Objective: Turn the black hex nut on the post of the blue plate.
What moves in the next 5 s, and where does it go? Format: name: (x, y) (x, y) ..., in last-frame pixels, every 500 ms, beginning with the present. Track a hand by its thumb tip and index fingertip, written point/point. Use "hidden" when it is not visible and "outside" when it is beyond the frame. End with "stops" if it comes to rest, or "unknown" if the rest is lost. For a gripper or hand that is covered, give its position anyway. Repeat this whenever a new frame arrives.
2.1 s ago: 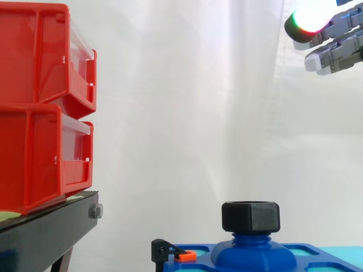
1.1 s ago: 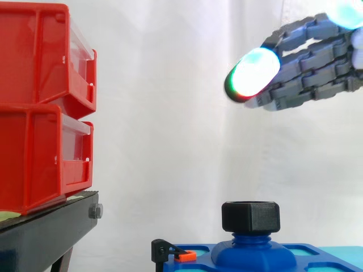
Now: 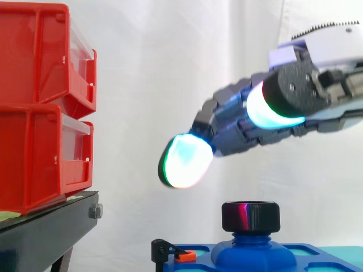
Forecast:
five-fingered robot hand: (254, 112)/(176, 182) (267, 163)/(191, 221) (269, 165)/(199, 221) (276, 176)/(203, 222) (279, 175)/(206, 218) (268, 149)/(199, 197) (250, 114)/(184, 166) (248, 100)/(169, 162) (267, 121)/(185, 189) (273, 141)/(201, 206) (277, 156)/(210, 213)

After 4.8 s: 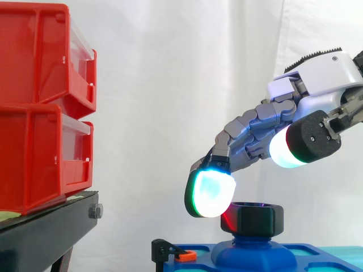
five-fingered robot hand: (274, 153)/(209, 213) (282, 162)/(212, 212) (286, 157)/(228, 210) (270, 127)/(201, 185) (257, 114)/(178, 182) (280, 155)/(203, 226) (286, 168)/(214, 233) (285, 167)/(213, 225) (283, 167)/(211, 217) (280, 154)/(205, 210) (276, 142)/(199, 203)

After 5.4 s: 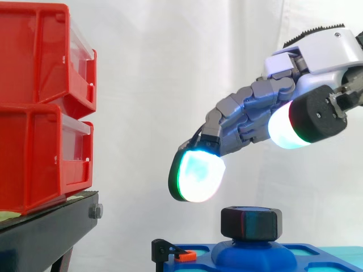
five-fingered robot hand: (273, 133)/(194, 198) (283, 151)/(205, 209) (293, 170)/(217, 221) (295, 179)/(216, 222) (295, 187)/(213, 220) (290, 175)/(222, 215) (280, 155)/(215, 198) (281, 155)/(212, 203) (289, 169)/(215, 222) (291, 176)/(214, 229) (286, 174)/(210, 220)

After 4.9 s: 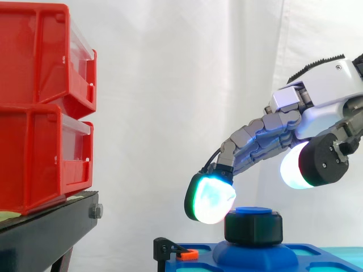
five-fingered robot hand: (285, 173)/(208, 219) (287, 178)/(219, 223) (278, 151)/(216, 196) (276, 140)/(209, 201) (273, 129)/(203, 206) (278, 139)/(208, 219) (280, 147)/(211, 223) (281, 148)/(211, 219) (284, 151)/(216, 218) (287, 158)/(217, 214) (286, 166)/(205, 203)

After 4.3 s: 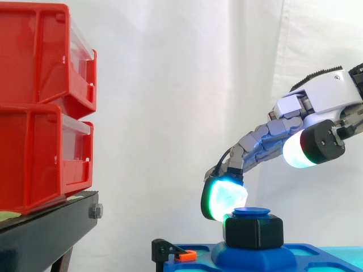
five-fingered robot hand: (287, 154)/(222, 219) (286, 163)/(210, 208) (286, 171)/(197, 197) (285, 189)/(191, 216) (283, 214)/(197, 236) (271, 226)/(191, 243) (271, 231)/(193, 244) (274, 240)/(193, 246) (274, 242)/(198, 246) (275, 241)/(205, 247) (274, 240)/(205, 246)

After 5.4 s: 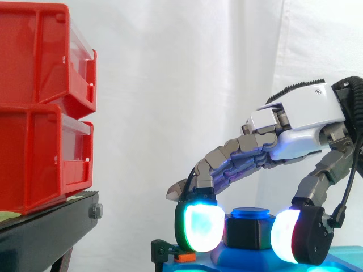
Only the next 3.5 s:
five-fingered robot hand: (273, 240)/(204, 246) (274, 240)/(204, 245) (271, 198)/(194, 222) (323, 163)/(240, 206) (362, 164)/(328, 182) (362, 157)/(342, 174) (362, 147)/(346, 164) (362, 131)/(336, 153)

